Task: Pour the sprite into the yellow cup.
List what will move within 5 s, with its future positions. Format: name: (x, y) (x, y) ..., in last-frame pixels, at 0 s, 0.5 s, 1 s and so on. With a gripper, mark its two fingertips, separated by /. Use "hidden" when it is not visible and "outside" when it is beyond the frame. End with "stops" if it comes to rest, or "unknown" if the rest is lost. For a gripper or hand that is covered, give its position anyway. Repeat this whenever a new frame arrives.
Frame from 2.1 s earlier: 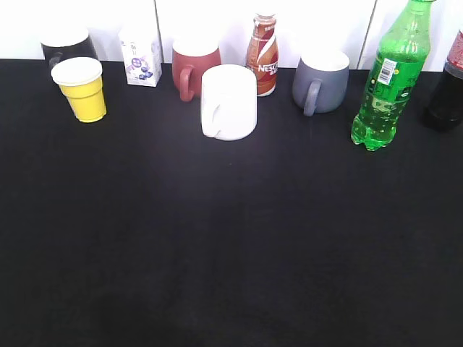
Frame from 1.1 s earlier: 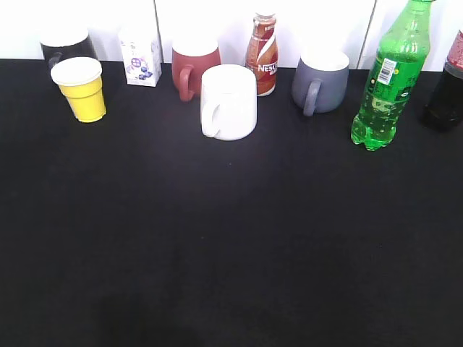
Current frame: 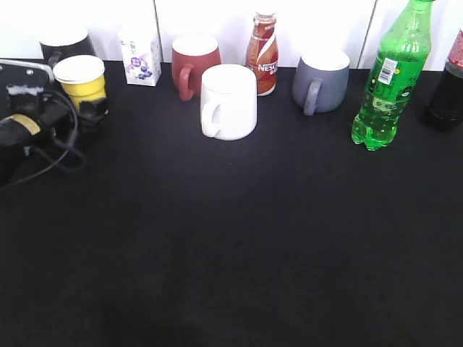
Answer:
yellow paper cup: (84, 86) (79, 80) (80, 82) (85, 90) (85, 90) (86, 91) (108, 106) (177, 145) (188, 153) stops
green Sprite bottle: (393, 75) (393, 75) (393, 75) (393, 75) (393, 75) (393, 75) (372, 79) (296, 85) (290, 86) (293, 87) (297, 84)
robot's left gripper: (68, 100)/(103, 104) (81, 84)/(107, 87) (84, 85)/(109, 95) (97, 85)/(120, 102) (97, 85)/(120, 102) (98, 86)/(120, 102) (137, 106)/(155, 125) (196, 147)/(214, 169) (199, 152)/(216, 175) stops
robot's right gripper: outside outside outside outside (382, 108)/(433, 109) (354, 91)/(394, 93) (346, 90)/(379, 81) (289, 97)/(309, 65) (304, 93)/(316, 60) (307, 85)/(315, 52) (313, 78)/(320, 45)

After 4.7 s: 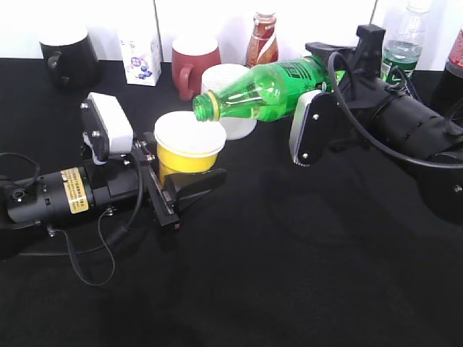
yellow paper cup: (188, 154) (188, 154) (188, 155) (177, 140) (104, 91) (86, 80) (88, 83) stops
green Sprite bottle: (294, 86) (299, 83) (298, 82) (317, 47) (333, 37) (339, 33) (339, 33) (369, 52) (389, 67) stops
robot's left gripper: (199, 152)/(216, 175) (199, 152)/(216, 175) (199, 153)/(216, 176) (186, 139)/(206, 157) (77, 67)/(103, 74) (89, 79)/(111, 84) (88, 89)/(116, 95) (41, 88)/(79, 96) (16, 76)/(59, 88) (2, 73)/(47, 84) outside
robot's right gripper: (308, 80)/(316, 47) (314, 77)/(321, 44) (314, 77)/(322, 44) (301, 80)/(329, 59) (299, 70)/(330, 58) (302, 55)/(333, 46) (302, 55)/(333, 46) (376, 46)/(408, 48) (357, 84)/(388, 84) (370, 113)/(414, 111) outside

